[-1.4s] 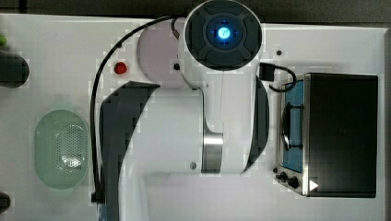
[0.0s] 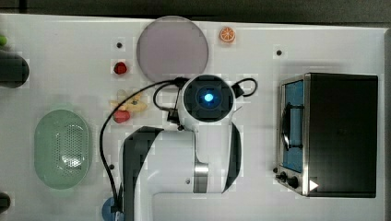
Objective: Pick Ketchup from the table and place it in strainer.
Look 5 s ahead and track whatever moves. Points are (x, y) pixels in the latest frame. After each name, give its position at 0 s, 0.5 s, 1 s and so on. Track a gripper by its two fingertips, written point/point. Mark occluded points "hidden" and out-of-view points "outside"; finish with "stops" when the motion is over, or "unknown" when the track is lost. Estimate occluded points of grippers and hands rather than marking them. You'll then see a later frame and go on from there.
red ketchup bottle: hidden hidden hidden (191, 124) (192, 124) (197, 121) (204, 114) (181, 113) (125, 127) (78, 130) (61, 133)
gripper: (215, 127)/(182, 120) (211, 121)/(181, 124) (210, 122)/(183, 127) (206, 128)/(181, 133) (202, 127)/(186, 130) (206, 124)/(189, 127) (221, 117)/(199, 120) (198, 117)/(173, 120) (132, 131)/(107, 132) (78, 135)/(54, 137) (66, 137)/(44, 136)

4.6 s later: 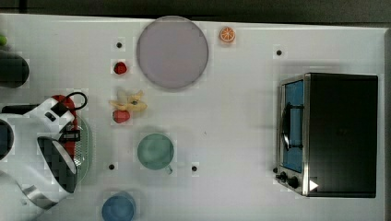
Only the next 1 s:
gripper: (72, 135)/(48, 136) (68, 141)/(47, 139) (78, 146)/(49, 143)

